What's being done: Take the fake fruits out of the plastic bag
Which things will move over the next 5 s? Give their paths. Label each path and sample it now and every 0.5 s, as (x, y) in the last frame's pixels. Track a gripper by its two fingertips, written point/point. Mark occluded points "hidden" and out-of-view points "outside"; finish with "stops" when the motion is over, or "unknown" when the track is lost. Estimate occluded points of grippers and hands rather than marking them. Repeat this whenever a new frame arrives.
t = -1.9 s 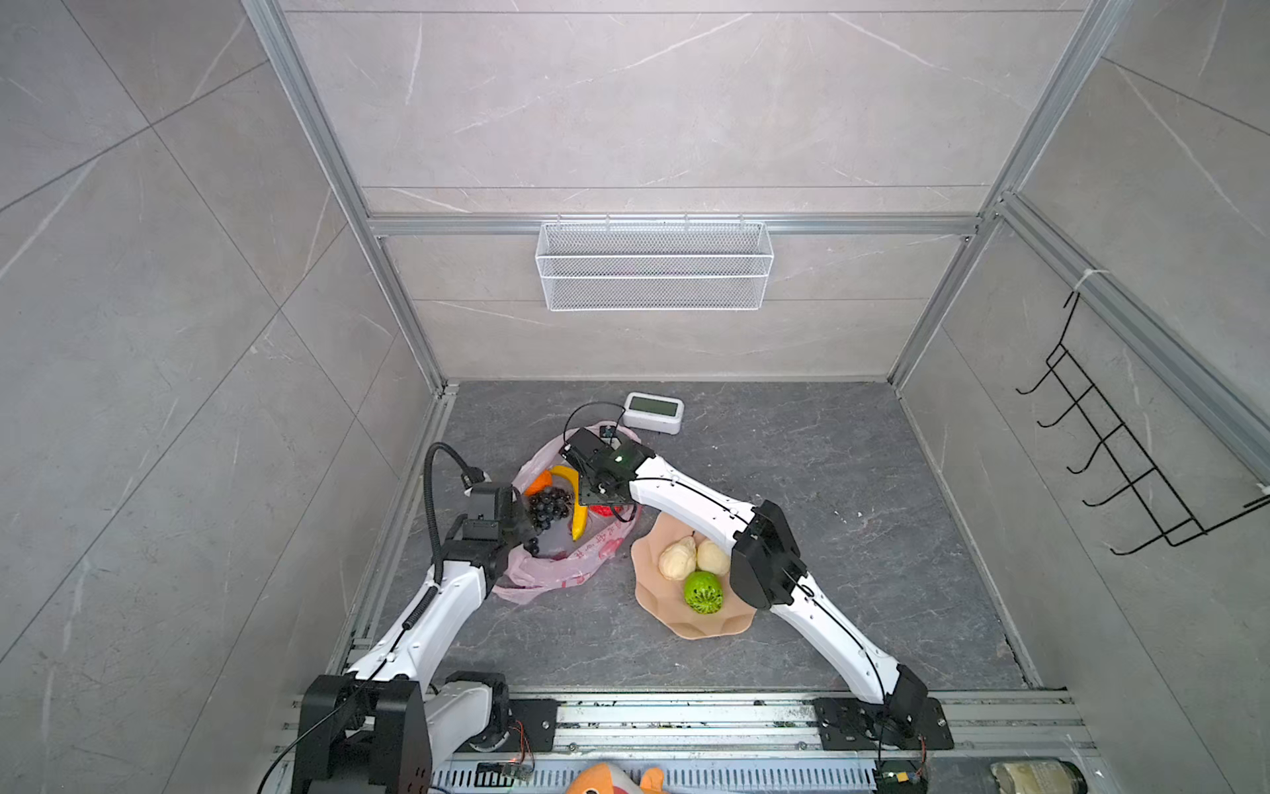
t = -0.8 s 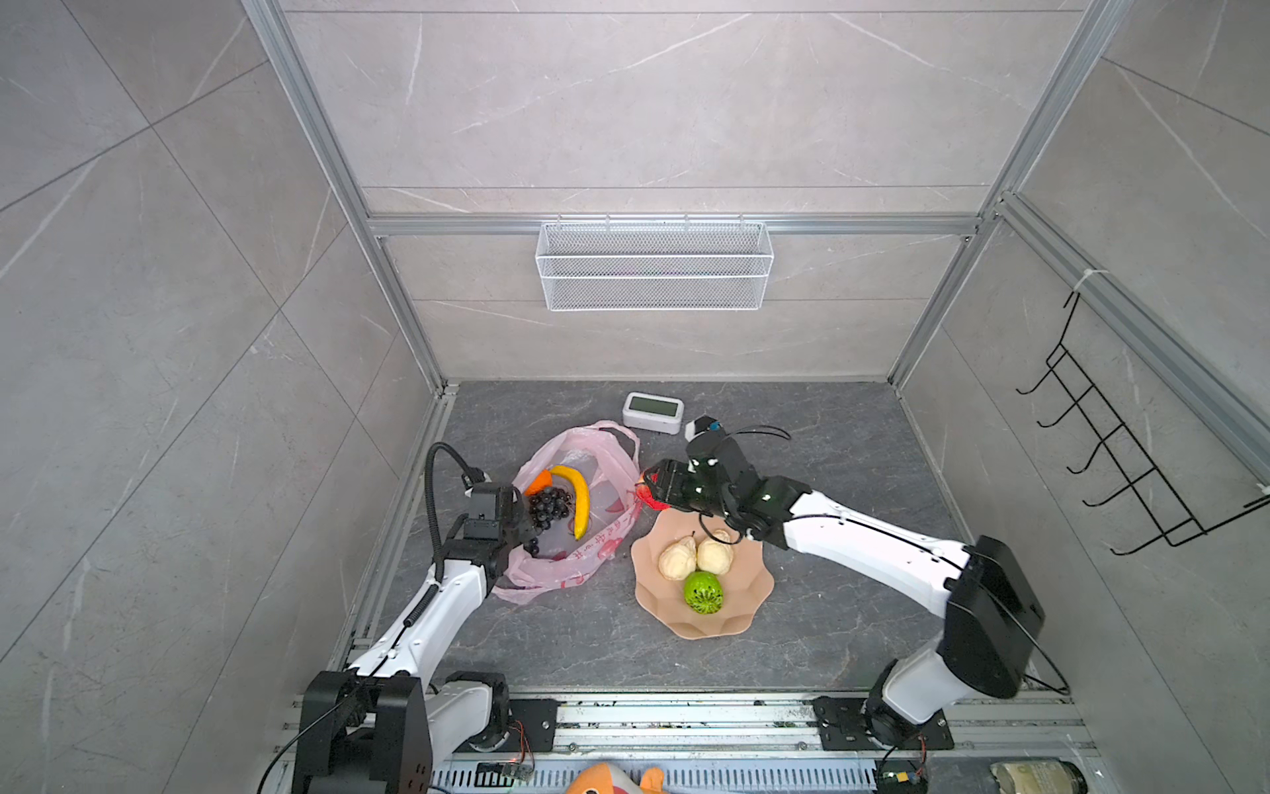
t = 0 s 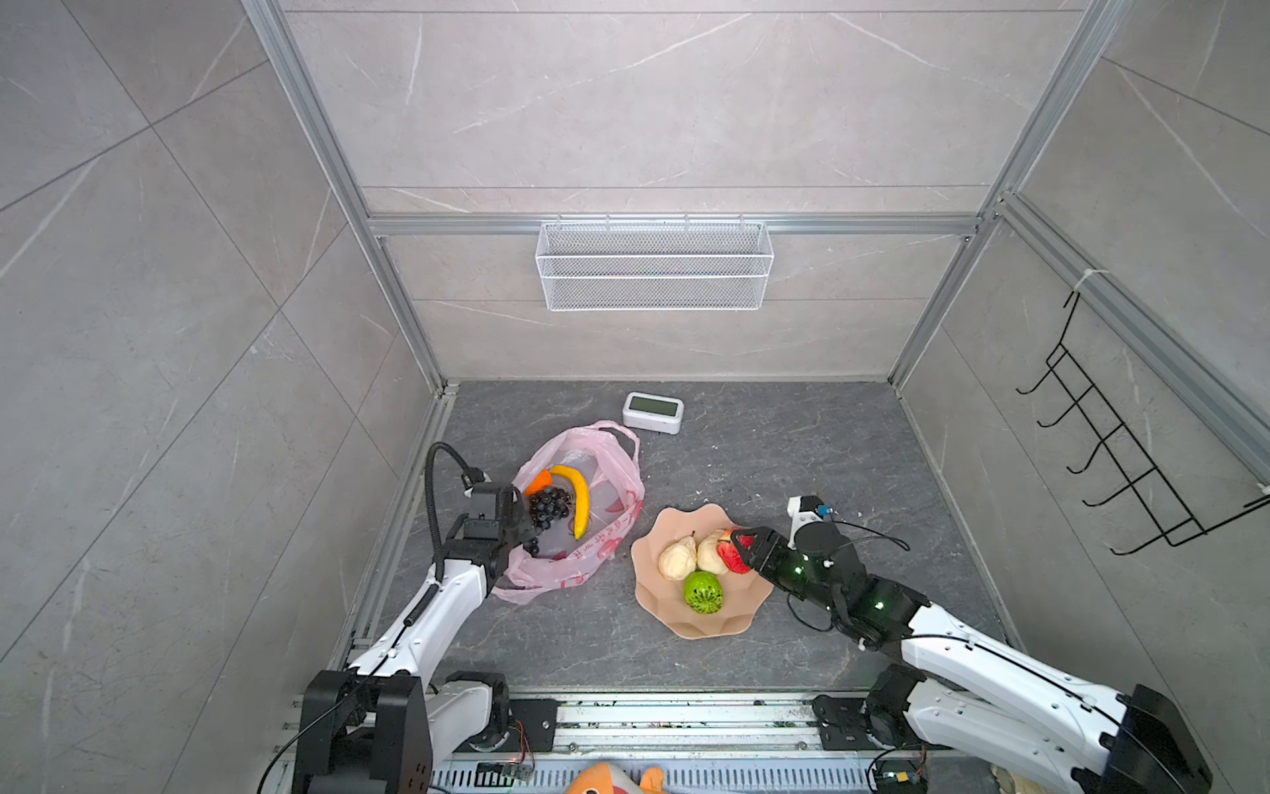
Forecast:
red apple: (734, 554) (731, 567) (728, 581) (725, 582) (726, 584) (728, 584) (730, 579) (732, 576) (728, 579) stops
right gripper: (736, 568)/(734, 534) (736, 580)/(732, 547) (736, 593)/(730, 561) (732, 593)/(726, 560) (732, 592)/(724, 558) (734, 592)/(727, 558) (741, 590)/(736, 561) (747, 590)/(743, 564) (745, 591)/(740, 564) (740, 591)/(732, 562) (734, 568)/(722, 545)

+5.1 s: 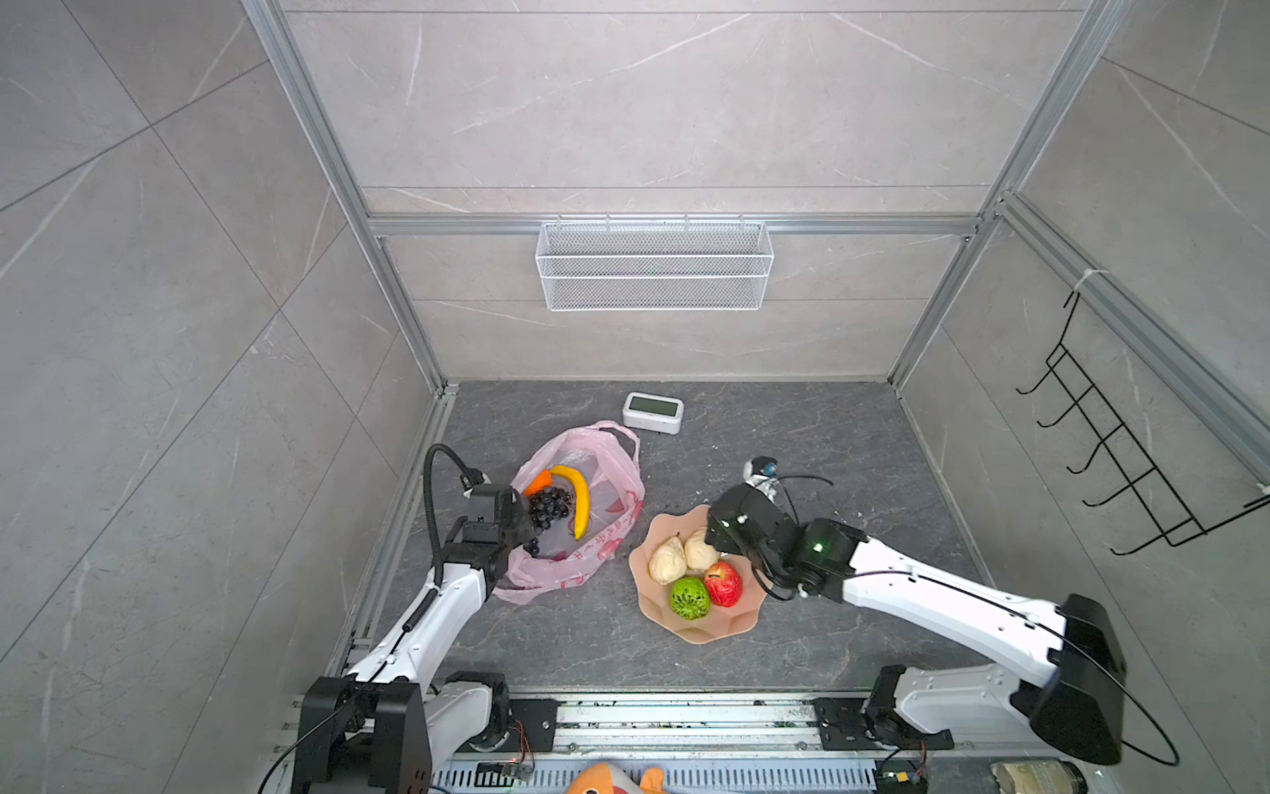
orange: (538, 486) (531, 492) (525, 495) (524, 495) (525, 496) hidden hidden (526, 504) (532, 500) (582, 495) (648, 500)
dark grape bunch: (550, 510) (545, 514) (540, 520) (537, 523) (536, 526) (537, 533) (538, 538) (538, 538) (542, 536) stops
left gripper: (522, 530)/(528, 534) (519, 537)/(525, 541) (511, 538)/(517, 542) (504, 531)/(510, 535) (503, 536)/(509, 540) (506, 553)/(512, 556) (508, 564)/(514, 568) (506, 562)/(512, 566) (504, 556)/(510, 560) stops
right gripper: (716, 550)/(708, 528) (611, 531)/(606, 504) (548, 519)/(543, 490) (530, 515)/(524, 488) (527, 515)/(521, 491) (526, 519)/(521, 494) (526, 522)/(522, 496) (526, 518)/(522, 492) (534, 516)/(532, 488) (584, 513)/(584, 485) (648, 517)/(652, 490)

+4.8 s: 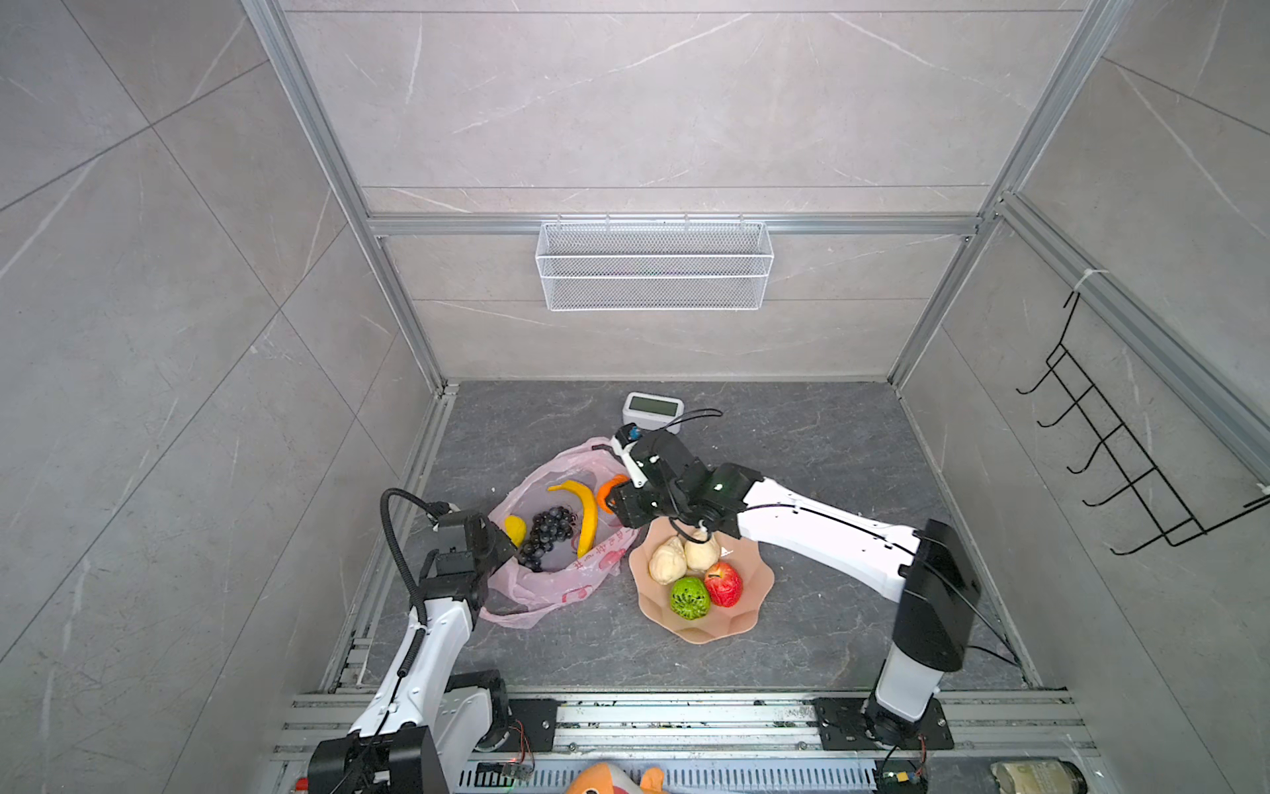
orange: (615, 492) (712, 516) (741, 535) (744, 540) (741, 542) (735, 544) (732, 544) (732, 544) (732, 544) hidden (734, 542)
right gripper: (617, 510)/(619, 482) (708, 532)/(718, 506) (732, 548)/(750, 525) (729, 550)/(758, 530) (725, 550)/(755, 531) (715, 553)/(750, 533) (707, 545)/(744, 527) (645, 538)/(659, 514) (550, 541)/(540, 511) (514, 544)/(504, 516) (510, 546)/(500, 520)

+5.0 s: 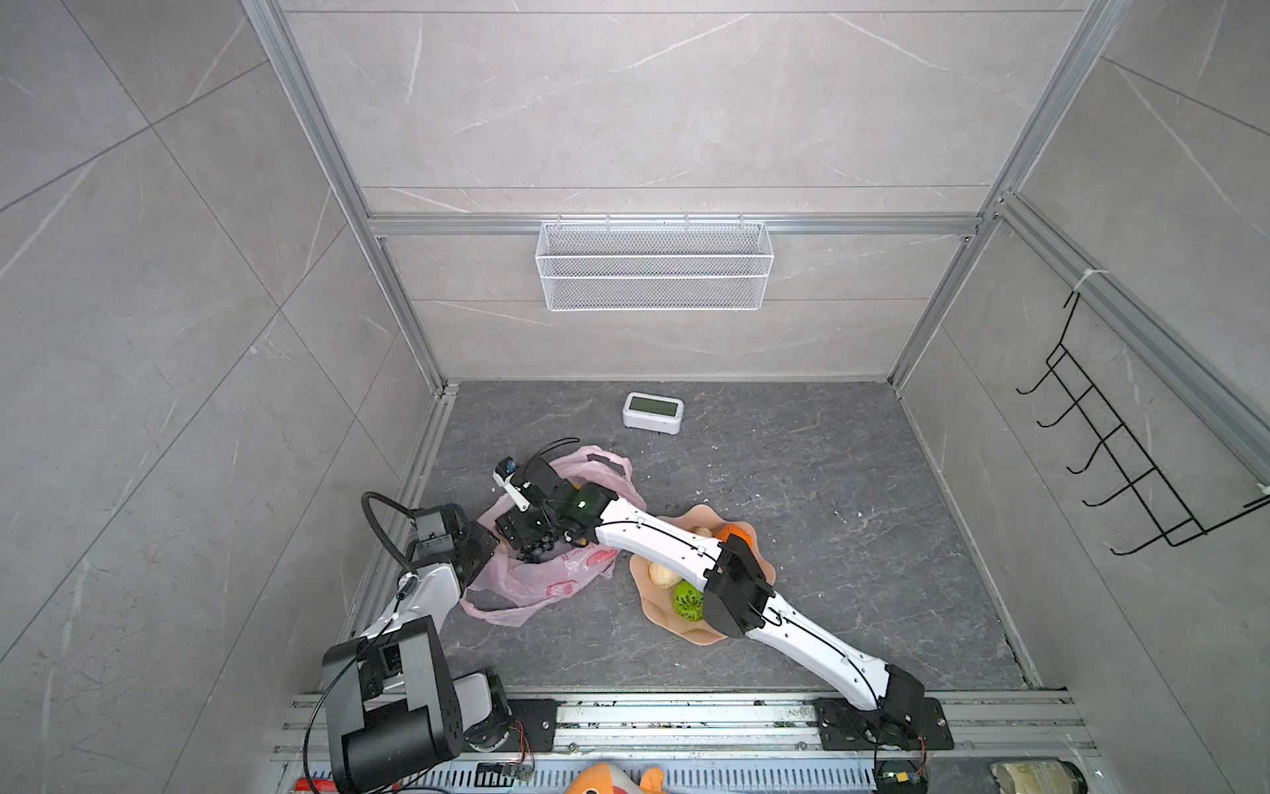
yellow lemon: hidden hidden hidden hidden (532, 519) (558, 522) hidden hidden hidden hidden hidden
right gripper: (510, 546)/(500, 520) (514, 546)/(504, 520) (518, 546)/(508, 520) (519, 542)/(509, 517) (531, 538)/(522, 514) (575, 543)/(567, 518) (636, 548)/(632, 521) (661, 555)/(673, 529) (667, 557)/(687, 534) stops

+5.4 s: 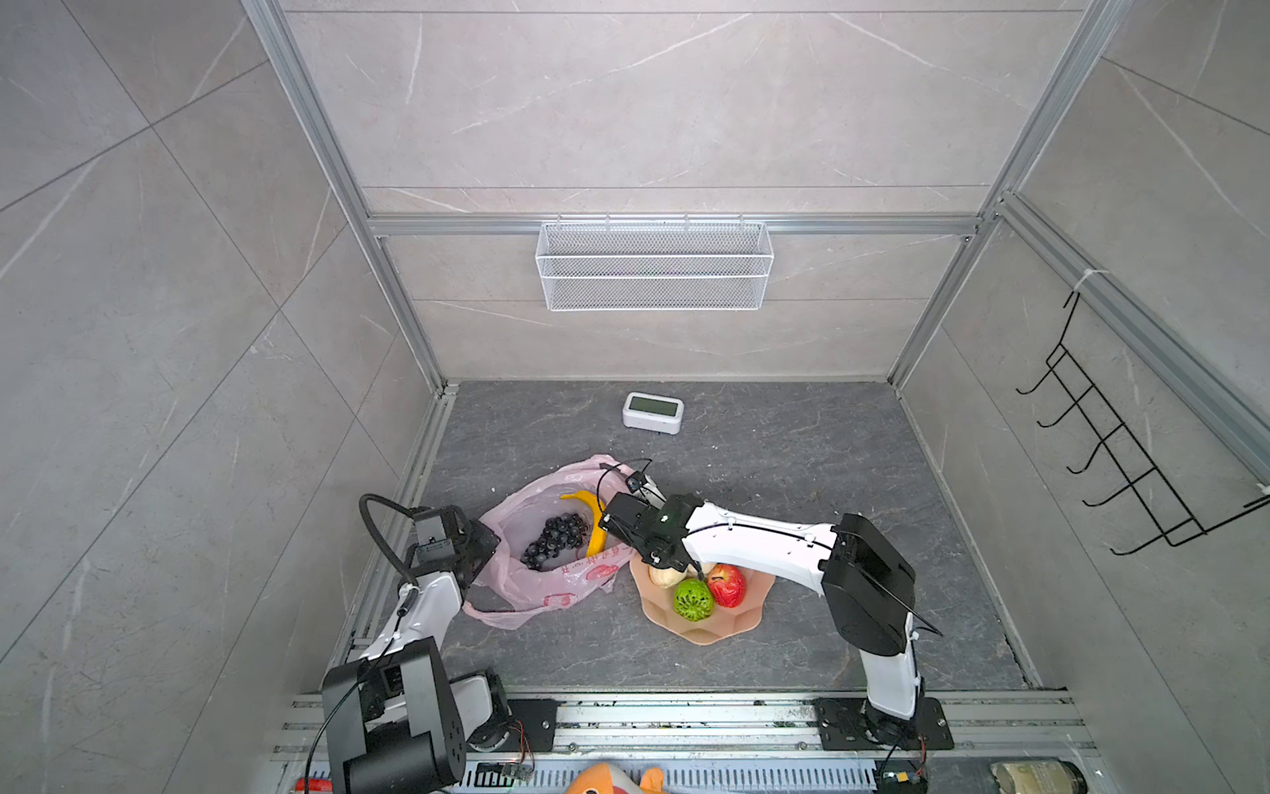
yellow banana: (593, 518) (593, 518) (595, 519) (595, 526) (596, 528) (597, 526) (597, 526) (599, 524) (598, 522) (612, 528) (627, 533)
left gripper: (492, 538)/(498, 542) (492, 538)/(498, 542) (494, 538)/(500, 542) (524, 542)/(530, 546) stops
right gripper: (663, 552)/(693, 530) (661, 550)/(692, 528) (653, 545)/(680, 522) (603, 539)/(616, 516) (575, 525)/(602, 510) (583, 521)/(609, 509) (587, 521)/(610, 510) (589, 520)/(607, 510) (588, 516)/(606, 506) (602, 520)/(620, 511) (619, 527)/(636, 517)

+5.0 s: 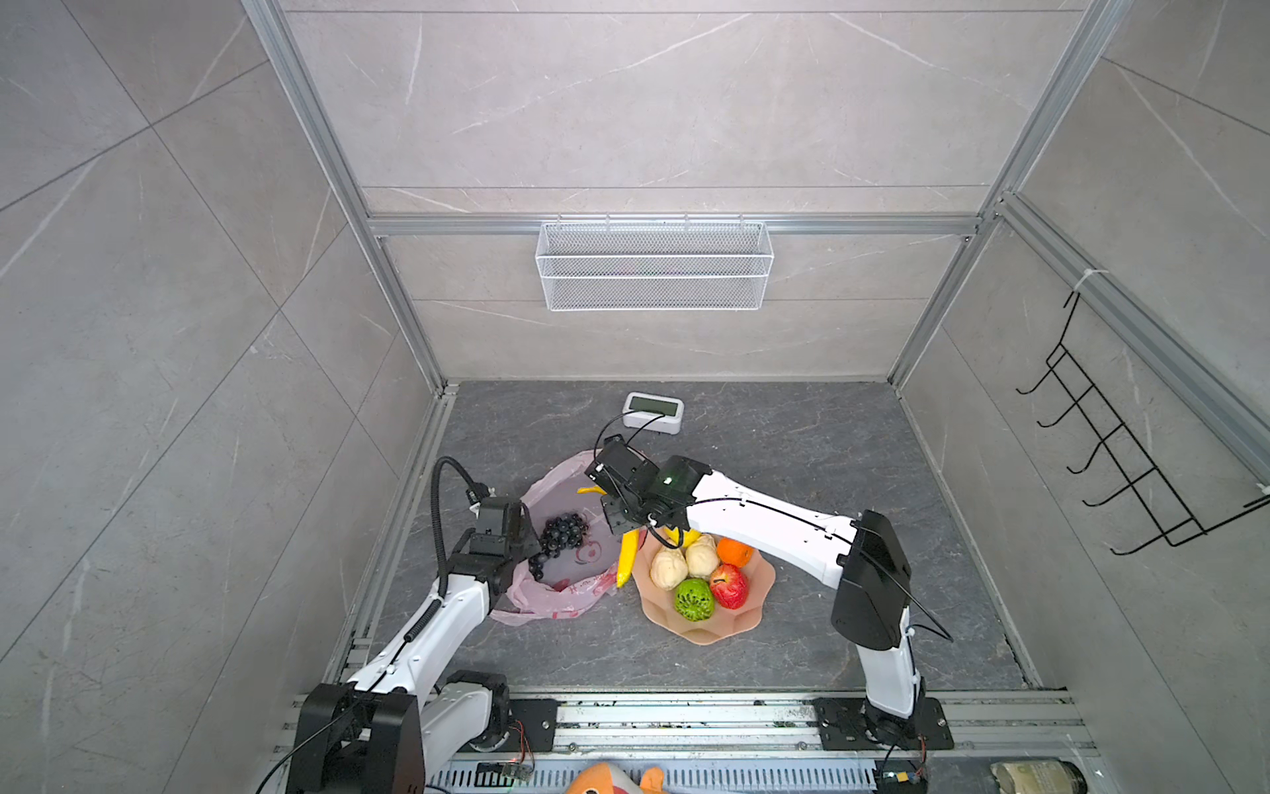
yellow banana: (623, 532) (677, 546) (741, 579) (746, 595) (744, 604) stops
right gripper: (615, 526)/(633, 516) (670, 538)/(687, 531) (739, 567)/(757, 571) (750, 582)/(768, 587) (750, 590)/(768, 596) (748, 592)/(766, 598) (747, 593)/(766, 599) (744, 591)/(769, 599) (742, 585)/(772, 595) (712, 565)/(740, 572) (662, 542)/(688, 542)

